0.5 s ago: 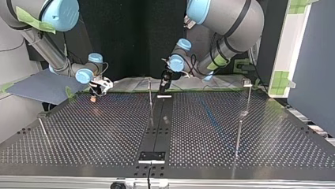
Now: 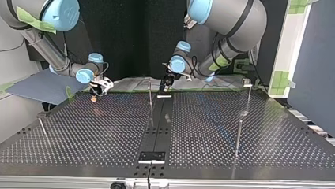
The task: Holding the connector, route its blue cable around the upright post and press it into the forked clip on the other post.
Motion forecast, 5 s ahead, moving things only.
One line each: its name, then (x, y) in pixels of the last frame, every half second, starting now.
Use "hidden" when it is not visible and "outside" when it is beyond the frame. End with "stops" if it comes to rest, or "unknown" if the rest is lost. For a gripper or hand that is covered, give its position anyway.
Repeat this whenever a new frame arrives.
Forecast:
thin blue cable with connector: (188, 96) (187, 94) (185, 92) stops
robot's left gripper: (165, 87) (160, 86) (156, 77) (155, 76) (154, 76) (156, 70) (161, 61) (162, 60) (165, 56) (170, 53) (175, 46)

